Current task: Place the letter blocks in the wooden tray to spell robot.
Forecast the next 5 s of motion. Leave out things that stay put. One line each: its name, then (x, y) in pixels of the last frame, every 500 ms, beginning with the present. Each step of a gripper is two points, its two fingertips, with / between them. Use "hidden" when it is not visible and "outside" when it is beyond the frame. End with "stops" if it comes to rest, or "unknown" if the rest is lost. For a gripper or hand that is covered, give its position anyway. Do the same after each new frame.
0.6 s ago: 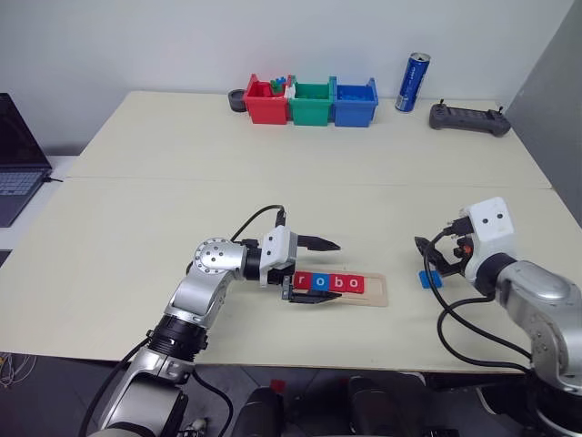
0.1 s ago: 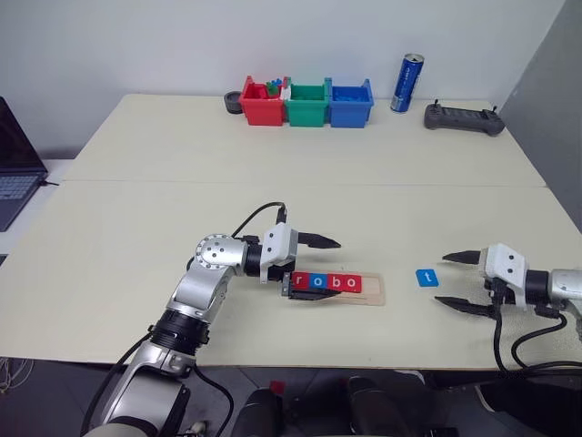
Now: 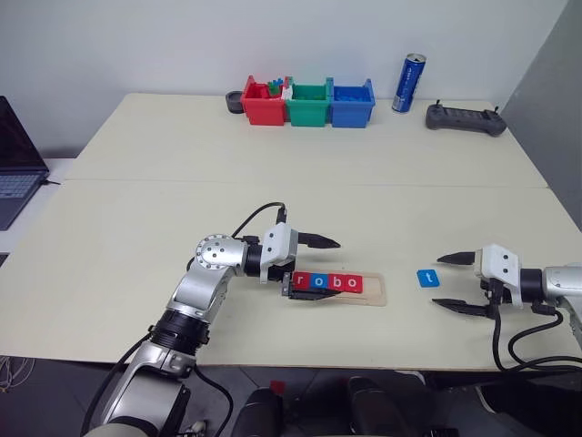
blue letter t block: (429, 279) (426, 279) (424, 278) (398, 278) (376, 280) (373, 284) stops
left gripper: (341, 245)/(342, 292) (337, 248)/(338, 295) (335, 251)/(336, 298) stops
right gripper: (436, 260)/(431, 300) (428, 265)/(424, 293) (422, 269)/(419, 289) (396, 269)/(393, 289) (374, 271)/(372, 291) (371, 275)/(369, 295) (371, 273)/(370, 293) (380, 263)/(378, 292) (384, 268)/(383, 290) (383, 284)/(383, 288) (380, 285)/(380, 288)

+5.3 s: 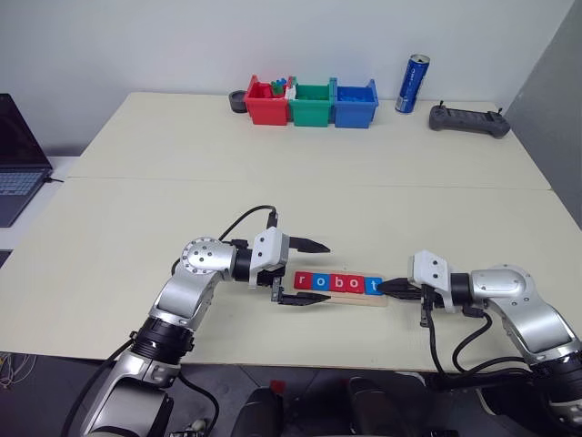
blue letter t block: (374, 286) (374, 286) (374, 286) (370, 287) (367, 288) (366, 287) (365, 287) (365, 286) (365, 282) stops
left gripper: (330, 250)/(331, 297) (330, 250)/(331, 297) (331, 250)/(331, 297) (331, 250)/(332, 297) (331, 250)/(332, 297) (331, 250)/(332, 296) (331, 249)/(332, 296) (330, 251)/(330, 299) (328, 255)/(327, 302) (315, 255)/(317, 299) (297, 254)/(302, 296)
right gripper: (376, 286)/(376, 290) (376, 287)/(376, 290) (386, 287)/(386, 290) (381, 285)/(381, 288) (379, 284)/(379, 287) (375, 288)/(375, 291) (372, 293)/(372, 296) (365, 304)/(365, 307) (362, 305)/(362, 309) (381, 288)/(378, 308) (398, 267)/(390, 308)

